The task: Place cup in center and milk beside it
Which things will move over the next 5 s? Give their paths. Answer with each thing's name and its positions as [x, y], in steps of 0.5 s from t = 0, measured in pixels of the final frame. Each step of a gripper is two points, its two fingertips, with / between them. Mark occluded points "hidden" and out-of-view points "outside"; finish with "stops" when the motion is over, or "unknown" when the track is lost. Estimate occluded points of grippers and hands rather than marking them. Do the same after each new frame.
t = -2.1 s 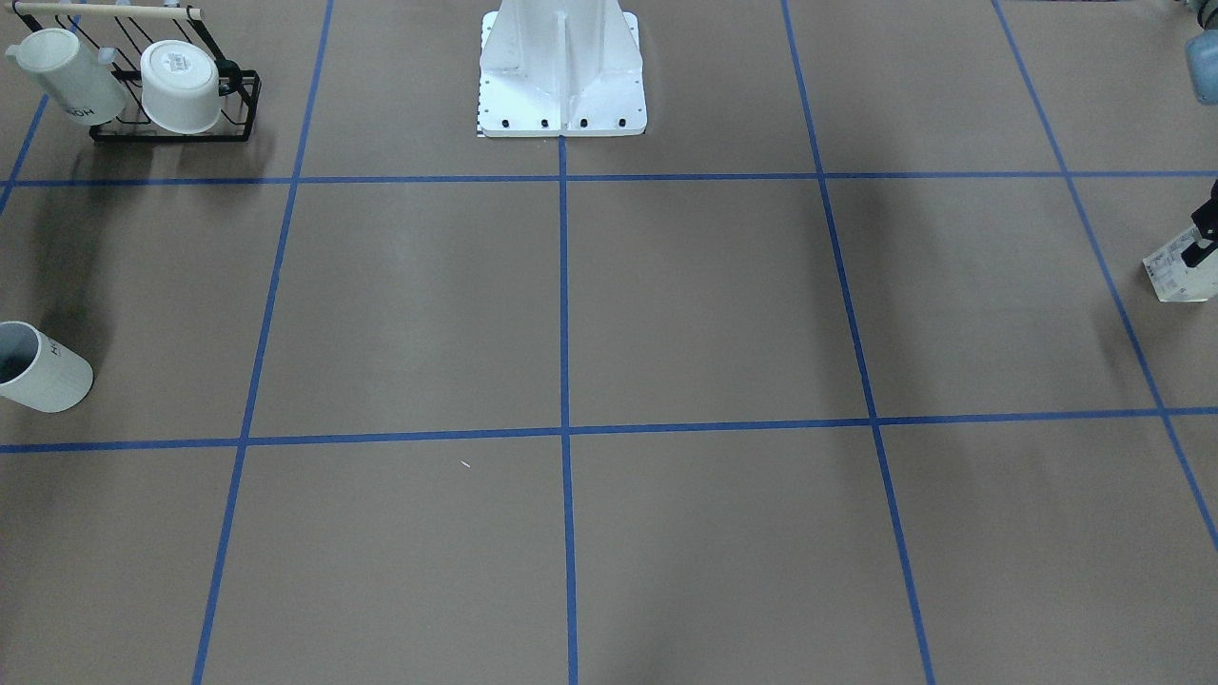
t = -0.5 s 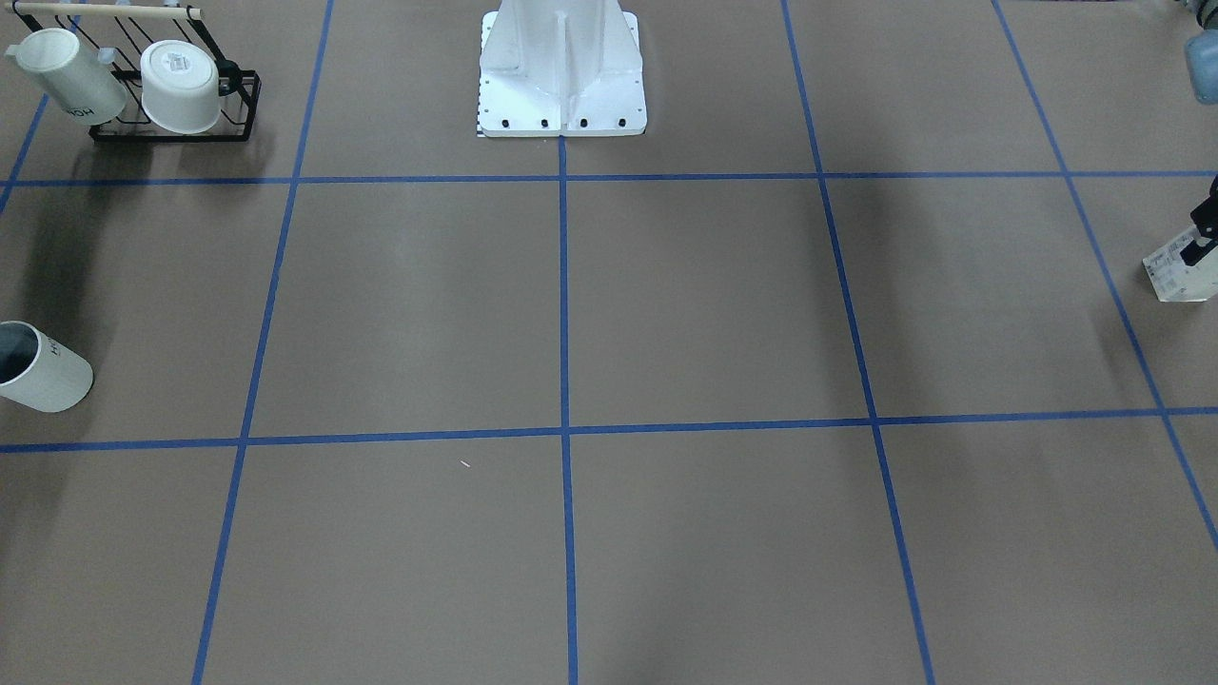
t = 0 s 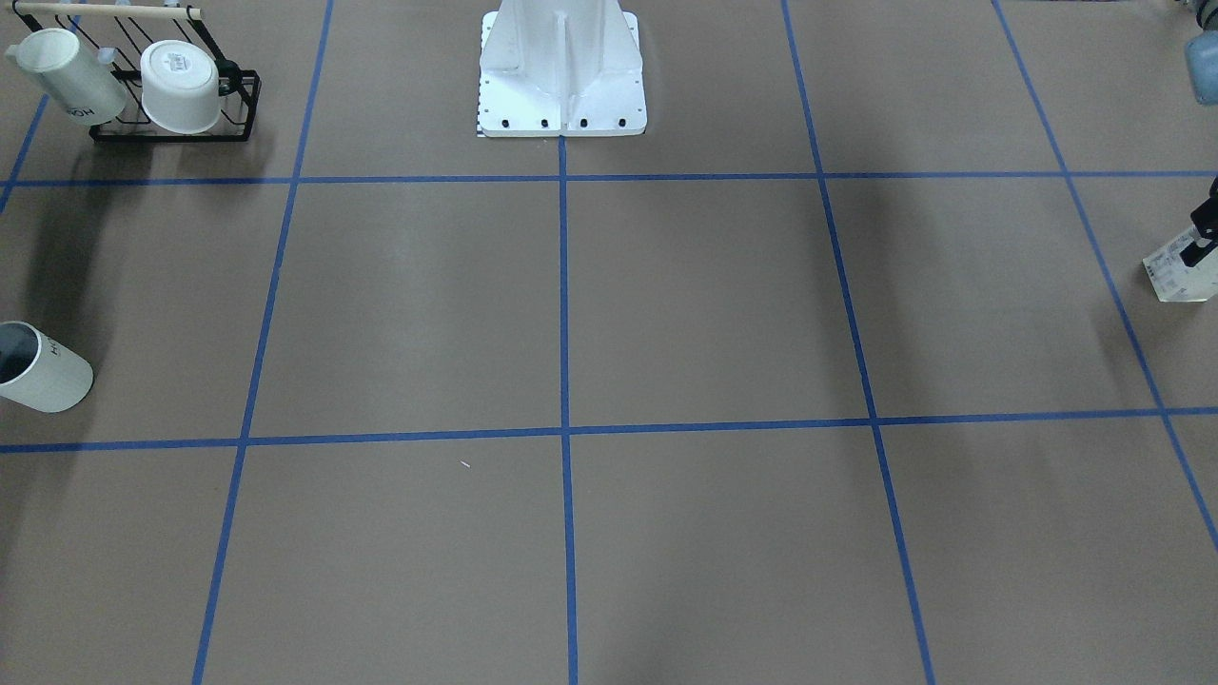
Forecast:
white cup: [38, 367] [43, 367] [61, 368] [236, 382] [401, 397] [518, 419] [574, 431] stops
left gripper: outside outside [37, 351]/[41, 339] [216, 361]/[219, 347] [388, 373]/[389, 358] [517, 400]/[518, 383] [551, 415]/[553, 395] [494, 419]/[500, 393] [443, 416]/[451, 386] [407, 409]/[415, 378] [407, 409]/[416, 377]

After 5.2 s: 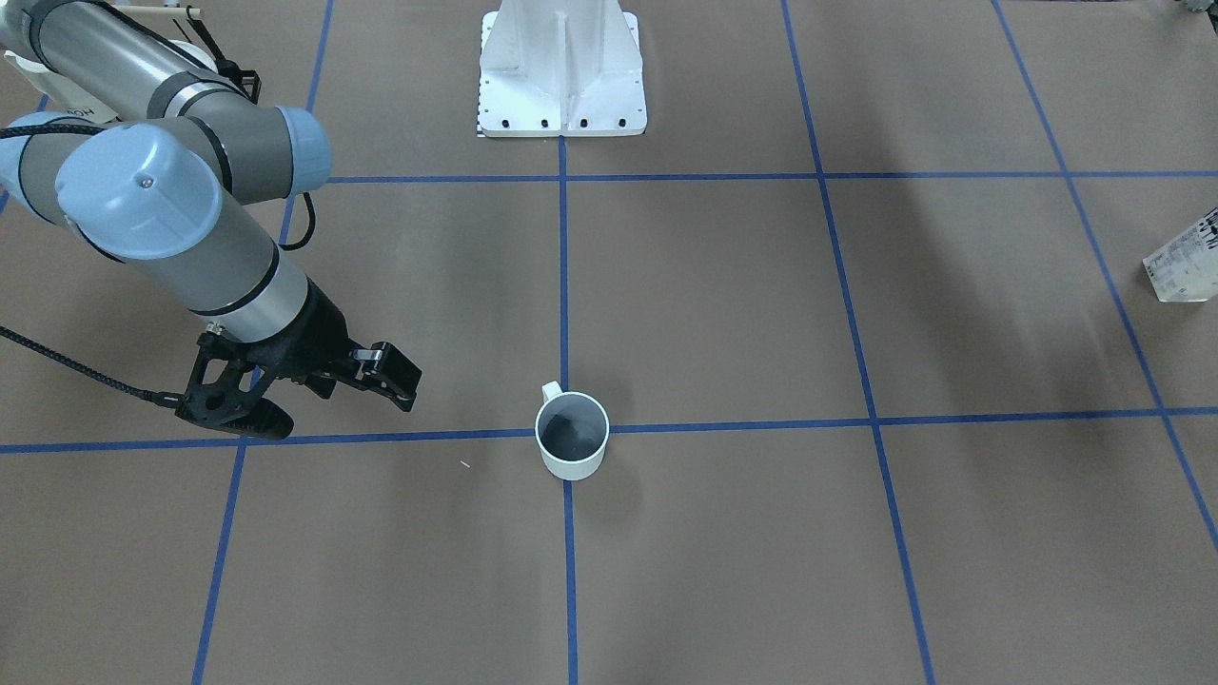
blue and white milk carton: [1195, 259] [1195, 259] [1195, 262] [1188, 300] [1181, 338] [943, 380] [727, 412] [681, 408] [636, 403] stops
left gripper: [407, 409]/[417, 377] [407, 407]/[417, 375] [401, 404]/[410, 371] [321, 381]/[328, 348] [241, 358]/[246, 324] [170, 349]/[172, 313] [116, 343]/[116, 307] [114, 346]/[116, 311] [112, 349]/[115, 314] [92, 356]/[96, 321] [74, 363]/[78, 327]
right gripper: outside outside outside outside outside outside [737, 397]/[734, 361] [683, 393]/[682, 356] [640, 388]/[640, 350] [848, 342]/[846, 303] [1040, 300]/[1036, 259]

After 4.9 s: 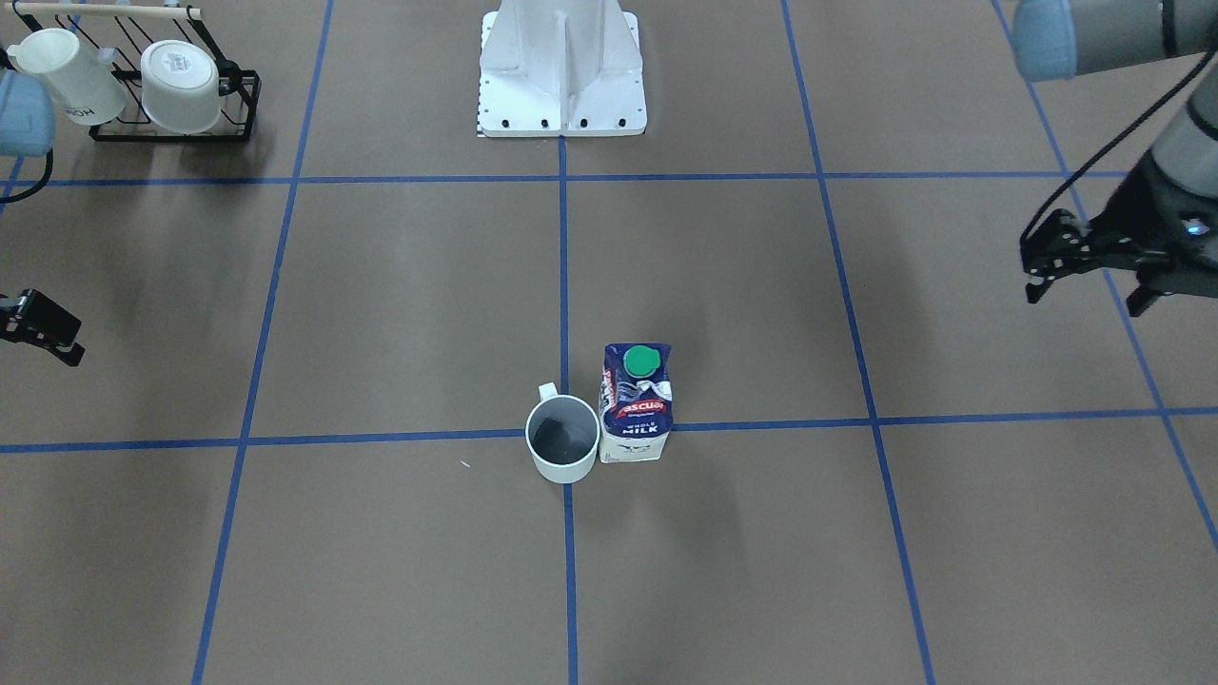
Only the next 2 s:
right gripper: [1032, 301]/[1028, 261] [1100, 291]/[1101, 250] [1169, 282]/[1174, 239] [1201, 277]/[1208, 233] [1201, 276]/[1208, 232]

